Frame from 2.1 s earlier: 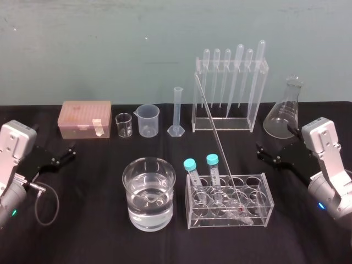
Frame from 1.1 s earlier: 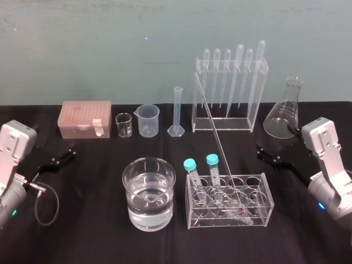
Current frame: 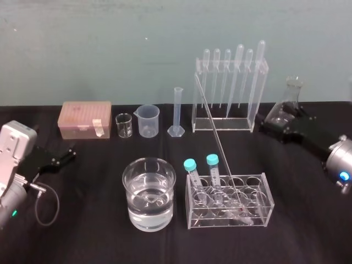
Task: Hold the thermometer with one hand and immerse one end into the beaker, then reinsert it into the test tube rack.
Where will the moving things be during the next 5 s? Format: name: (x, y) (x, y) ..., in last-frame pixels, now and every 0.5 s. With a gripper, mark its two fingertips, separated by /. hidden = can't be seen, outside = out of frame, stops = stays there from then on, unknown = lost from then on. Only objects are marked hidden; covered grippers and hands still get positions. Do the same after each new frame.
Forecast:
glass thermometer with red tip: (219, 142) (219, 142) (219, 142) (219, 142) (219, 142) (219, 142) (220, 137) (229, 115) (234, 77) (194, 41) (131, 93)
robot's right gripper: (251, 114)/(278, 105) (217, 114)/(237, 101) (186, 117)/(207, 101) (181, 114)/(203, 98) (184, 111)/(199, 100) (191, 108)/(196, 104) (194, 104)/(195, 103) (210, 91)/(212, 89) (229, 27)/(231, 25) outside (99, 57)/(101, 55)

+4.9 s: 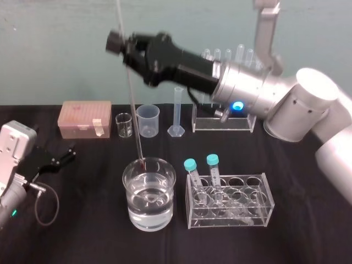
glass thermometer with red tip: (131, 82) (133, 130) (139, 146) (141, 145) (142, 144) (141, 145) (140, 146) stops
robot's right gripper: (101, 40)/(102, 38) (106, 104)/(107, 101) (112, 115)/(113, 113) (114, 114)/(115, 112) (115, 112)/(116, 110) (114, 114)/(115, 112) (113, 115)/(114, 113) stops

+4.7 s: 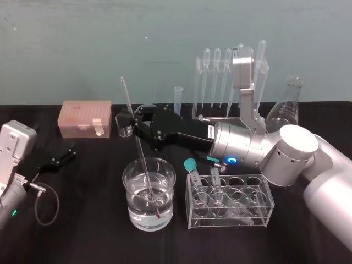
glass thermometer with red tip: (140, 147) (140, 148) (140, 149) (140, 150) (140, 150) (142, 122) (145, 89) (175, 66) (248, 59) (247, 100) (238, 122)
robot's right gripper: (114, 117)/(115, 114) (113, 118)/(114, 116) (113, 119)/(114, 117) (113, 119)/(114, 117) (113, 119)/(114, 117) (114, 119)/(114, 117) (114, 91)/(115, 89) outside (236, 19)/(237, 17) (232, 64)/(234, 63) (222, 83)/(223, 82)

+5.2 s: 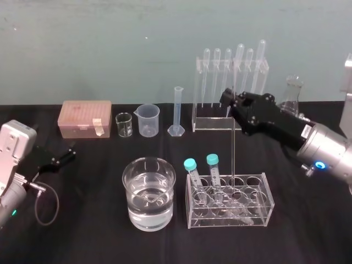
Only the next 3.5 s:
glass thermometer with red tip: (234, 131) (233, 142) (232, 142) (218, 143) stops
robot's right gripper: (217, 95)/(219, 93) (215, 107)/(216, 105) (213, 108)/(216, 105) (208, 110)/(218, 99) (212, 108)/(232, 90) (273, 119)/(303, 113) stops

